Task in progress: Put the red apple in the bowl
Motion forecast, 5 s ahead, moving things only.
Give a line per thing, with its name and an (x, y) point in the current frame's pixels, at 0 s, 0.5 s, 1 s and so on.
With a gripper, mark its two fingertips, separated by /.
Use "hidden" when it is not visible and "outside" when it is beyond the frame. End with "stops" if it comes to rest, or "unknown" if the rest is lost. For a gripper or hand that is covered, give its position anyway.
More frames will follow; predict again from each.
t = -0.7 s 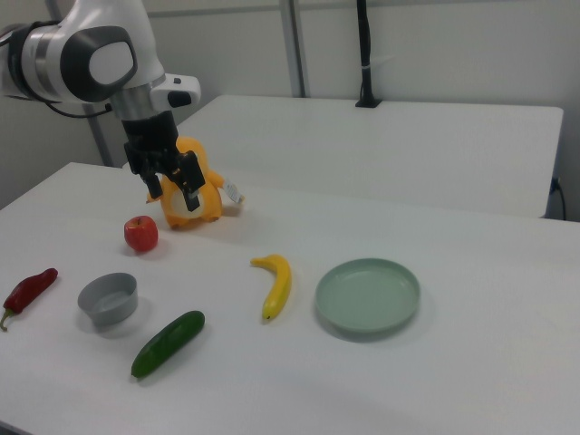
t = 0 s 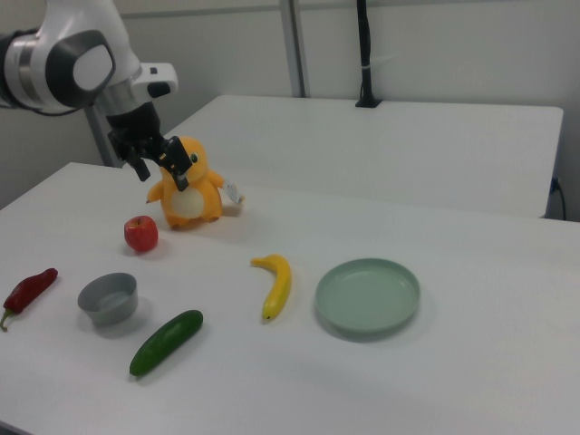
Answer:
red apple: (141, 234) (141, 234) (141, 234) (141, 229) (140, 223) (137, 217) (125, 211) (115, 235) (107, 270) (104, 287) (105, 293)
gripper: (183, 188)/(148, 179) (162, 202)/(129, 194) (153, 216)/(122, 209) (153, 224)/(123, 218) (155, 231)/(132, 229) (148, 213)/(125, 210) (140, 209)/(115, 206) (124, 228)/(98, 227) (119, 269)/(92, 268) (120, 275)/(84, 274) (124, 256)/(88, 255)

